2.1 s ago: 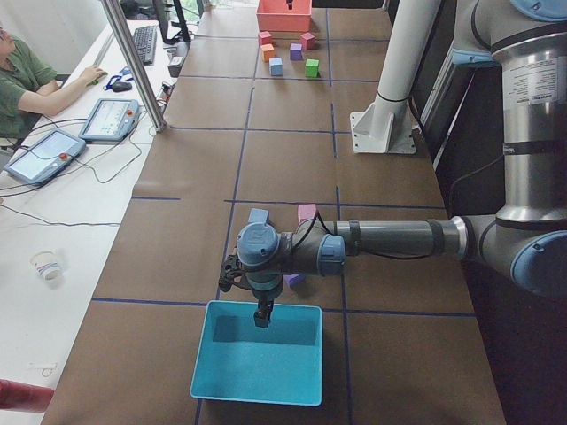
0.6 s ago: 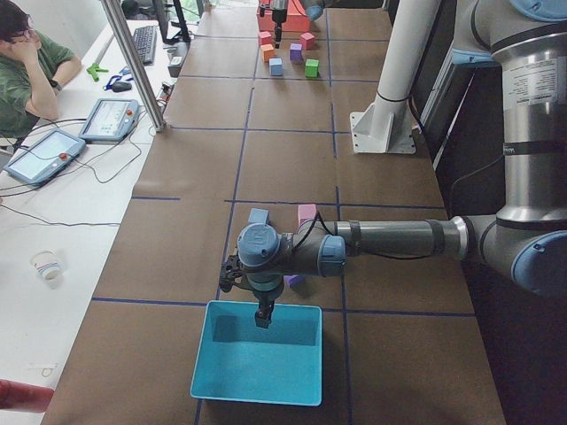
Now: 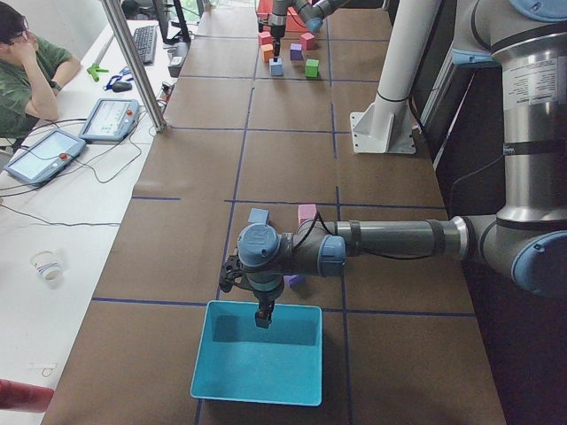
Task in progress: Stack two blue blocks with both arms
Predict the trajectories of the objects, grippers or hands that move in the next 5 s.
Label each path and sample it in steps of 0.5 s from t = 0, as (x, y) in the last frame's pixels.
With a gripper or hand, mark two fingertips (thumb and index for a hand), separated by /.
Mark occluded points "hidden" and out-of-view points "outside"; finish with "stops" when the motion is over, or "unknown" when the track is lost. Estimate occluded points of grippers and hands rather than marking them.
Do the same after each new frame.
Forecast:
light blue block: (276, 67) (276, 67) (276, 67) (274, 76) (270, 93) (267, 111) (265, 122) stops
hand on the left: (18, 42)/(27, 33) (13, 44)/(23, 35) (9, 45)/(19, 37) (7, 46)/(16, 39) stops
robot's left gripper: (268, 321)/(277, 290) (268, 321)/(277, 290) (268, 322)/(277, 290) (269, 322)/(277, 290) (268, 322)/(277, 290) (268, 321)/(277, 290) (268, 321)/(277, 290) (268, 321)/(276, 290) (267, 320)/(276, 289) (254, 318)/(264, 288) (225, 296)/(241, 269)
robot's right gripper: (275, 64)/(274, 56) (278, 69)/(276, 60) (280, 74)/(279, 65) (277, 76)/(276, 71) (268, 98)/(270, 92) (268, 126)/(270, 119) (270, 131)/(273, 122) (267, 128)/(271, 116) (260, 94)/(264, 83) (257, 47)/(256, 37) (271, 19)/(267, 11)

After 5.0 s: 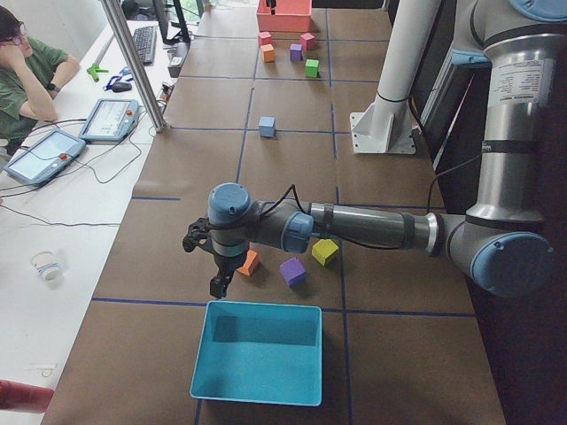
light blue block: hidden (259, 220) (259, 220) (259, 220) (259, 220) (259, 221) (257, 198) (253, 164) (256, 138) (265, 119) (267, 115)
robot's left gripper: (224, 295)/(240, 267) (224, 265)/(238, 238) (242, 233)/(253, 210) (247, 222)/(257, 202) (253, 228)/(262, 209) (254, 233)/(263, 214) (254, 224)/(259, 212) (246, 180)/(251, 170) (251, 135)/(254, 126) (263, 121)/(266, 113) (265, 119)/(268, 112)
robot's right gripper: (273, 18)/(268, 10) (297, 7)/(291, 1) (302, 7)/(298, 0) stops

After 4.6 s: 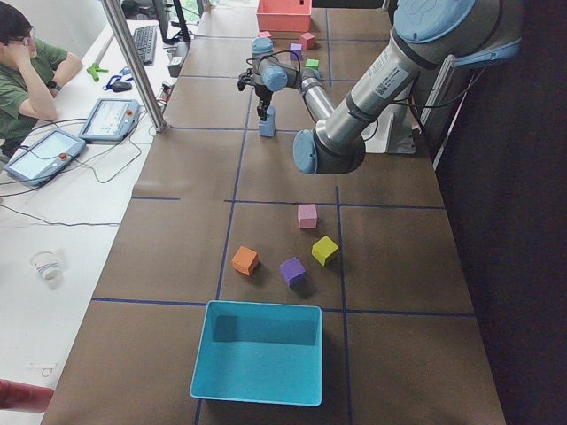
robot's left gripper: (264, 121)/(267, 113) (265, 119)/(268, 112) (264, 121)/(267, 114) (264, 122)/(268, 112) (258, 117)/(263, 103) (249, 130)/(255, 115) (235, 193)/(247, 174) (245, 276)/(258, 249) (272, 319)/(281, 288) (274, 325)/(281, 293) (271, 333)/(280, 301)

